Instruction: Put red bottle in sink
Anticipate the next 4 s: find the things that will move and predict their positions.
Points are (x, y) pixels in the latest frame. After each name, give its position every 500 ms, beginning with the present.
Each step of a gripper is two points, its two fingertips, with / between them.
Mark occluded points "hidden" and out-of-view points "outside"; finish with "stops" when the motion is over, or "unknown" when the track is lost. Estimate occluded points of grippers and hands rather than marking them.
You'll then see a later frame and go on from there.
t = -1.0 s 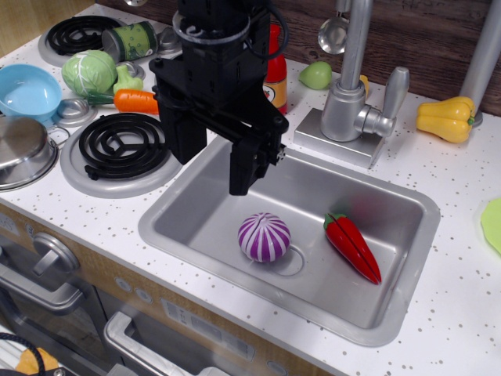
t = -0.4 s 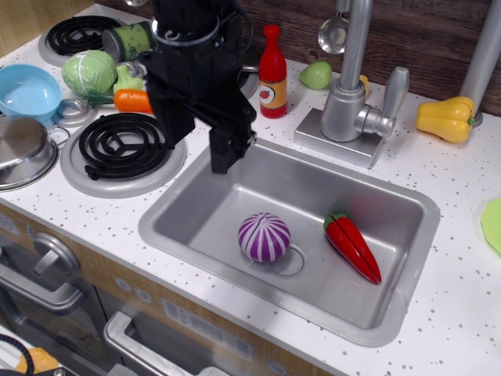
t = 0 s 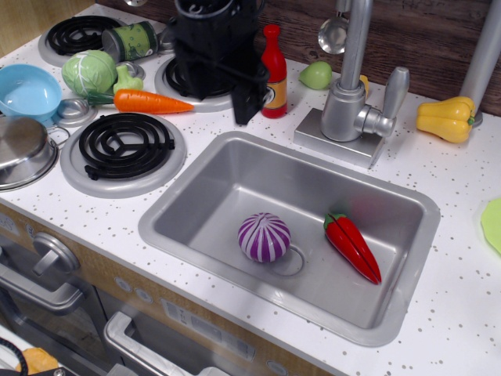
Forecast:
red ketchup bottle: (273, 76) (273, 76) (273, 76) (273, 76) (267, 74) (255, 59) (250, 101) (242, 138) (262, 162)
black robot gripper: (199, 97)/(243, 124) (213, 77)/(254, 97) (233, 52)/(270, 69) (249, 37)/(282, 54) (258, 45)/(272, 53) (247, 25)/(265, 32) (241, 65)/(262, 73) (228, 107)/(250, 113) (247, 134)/(265, 139)

